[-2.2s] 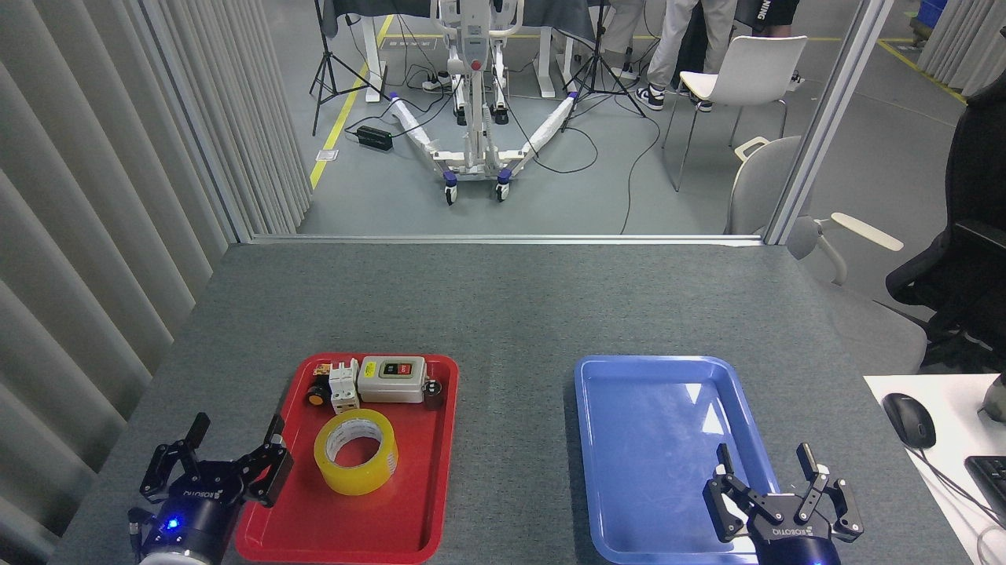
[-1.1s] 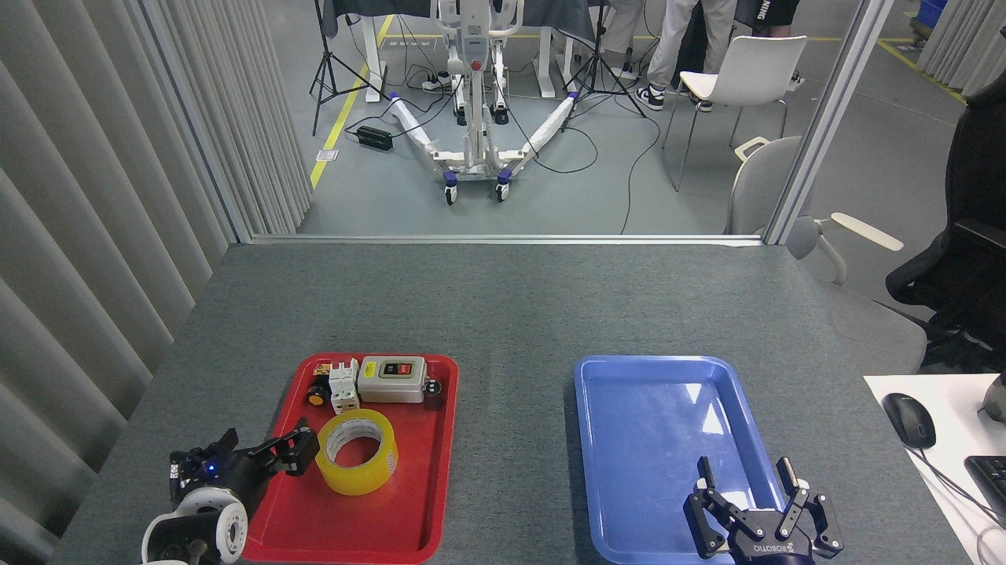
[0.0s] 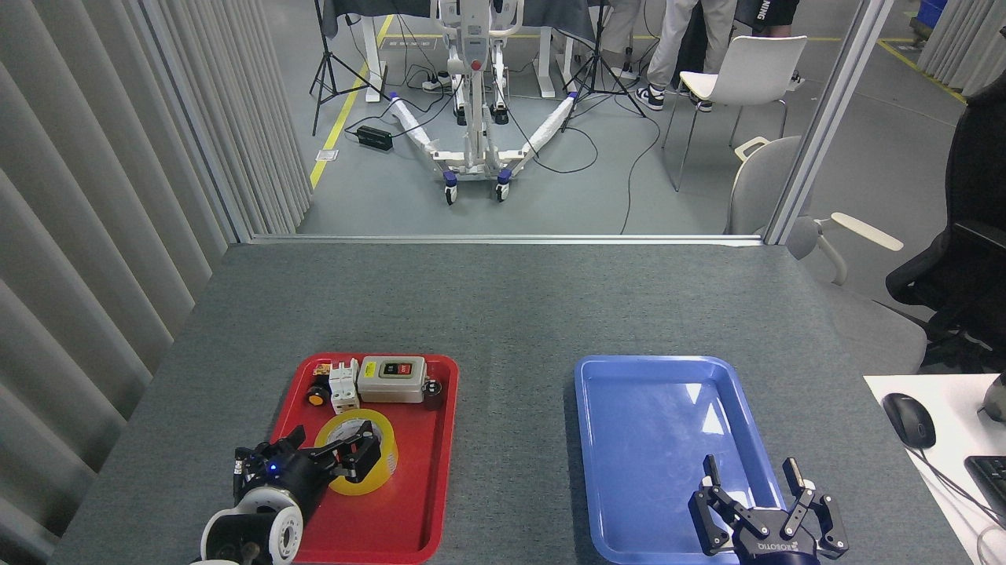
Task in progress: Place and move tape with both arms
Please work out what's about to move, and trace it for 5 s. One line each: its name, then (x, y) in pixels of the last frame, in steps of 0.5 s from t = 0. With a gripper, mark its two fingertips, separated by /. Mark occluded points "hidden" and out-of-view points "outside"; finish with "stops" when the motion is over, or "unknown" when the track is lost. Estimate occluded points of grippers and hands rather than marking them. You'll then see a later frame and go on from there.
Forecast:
yellow tape roll: (355, 452) (355, 452) (355, 452) (355, 452) (355, 452) (354, 453) (356, 445) (380, 436) (404, 451) (419, 467) (423, 492)
robot's left gripper: (308, 429)/(370, 425) (310, 406)/(370, 398) (291, 423)/(352, 416) (295, 436)/(354, 430) (299, 447)/(343, 444) (304, 447)/(332, 445) (315, 437)/(328, 436) (343, 426)/(352, 424) (380, 459)/(383, 456) (409, 483)/(410, 477) (420, 504)/(420, 498)
robot's right gripper: (782, 460)/(708, 459) (782, 459)/(708, 458) (779, 453)/(706, 453) (777, 453)/(704, 452) (776, 455)/(702, 455) (776, 456)/(702, 455) (775, 457)/(702, 456) (777, 453)/(704, 453) (781, 417)/(707, 420) (723, 411)/(675, 439) (666, 443)/(646, 507)

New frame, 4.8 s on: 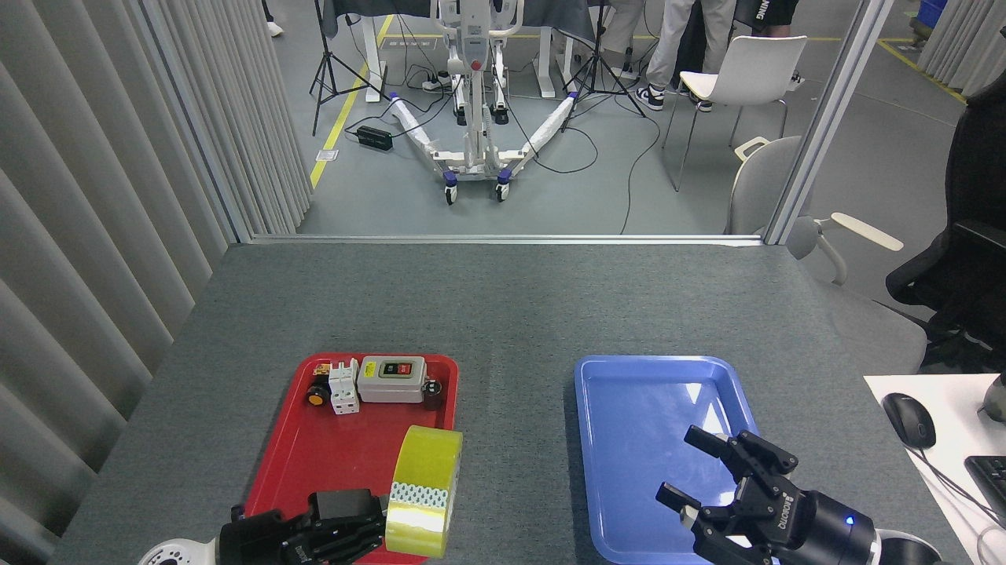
yellow tape roll: (423, 491) (424, 494) (423, 491) (422, 487) (423, 483) (424, 486) (427, 492) (428, 495) (483, 475) (608, 441) (701, 440)
robot's left gripper: (419, 503)/(419, 497) (421, 504)/(420, 498) (419, 500)/(418, 495) (418, 495)/(417, 490) (419, 488)/(418, 483) (419, 488)/(419, 483) (413, 497)/(414, 482) (401, 498)/(403, 480) (373, 472)/(372, 448) (237, 410)/(293, 390) (248, 403)/(312, 392)
robot's right gripper: (684, 437)/(660, 493) (580, 442)/(559, 511) (501, 421)/(478, 485) (447, 422)/(427, 475) (415, 435)/(405, 462) (415, 436)/(407, 454) (419, 442)/(412, 458) (420, 443)/(413, 460) (465, 430)/(459, 446) (611, 398)/(602, 408) (721, 417)/(709, 419)

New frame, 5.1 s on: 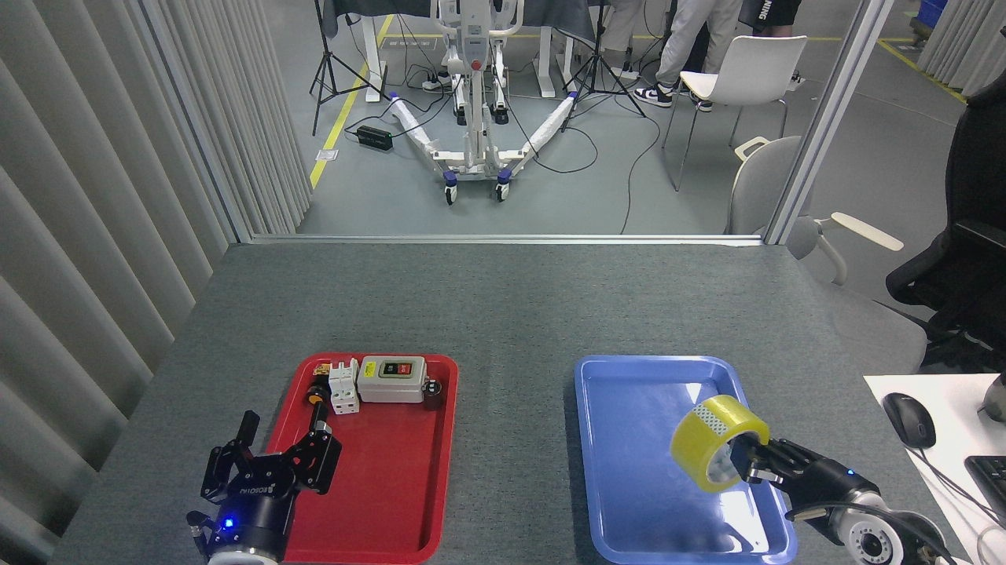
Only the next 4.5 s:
yellow tape roll: (720, 443) (721, 449) (695, 442) (685, 443) (679, 449) stops
robot's left gripper: (260, 407)/(322, 400) (281, 430)/(342, 439) (281, 429)/(343, 440) (279, 436)/(343, 450) (266, 439)/(331, 454) stops
robot's right gripper: (739, 431)/(726, 431) (749, 450)/(734, 449) (723, 442)/(707, 441) (719, 445)/(693, 442) (718, 439)/(686, 436) (747, 400)/(699, 401) (801, 394)/(738, 395) (804, 439)/(732, 437) (783, 438)/(712, 442) (787, 434)/(716, 439)

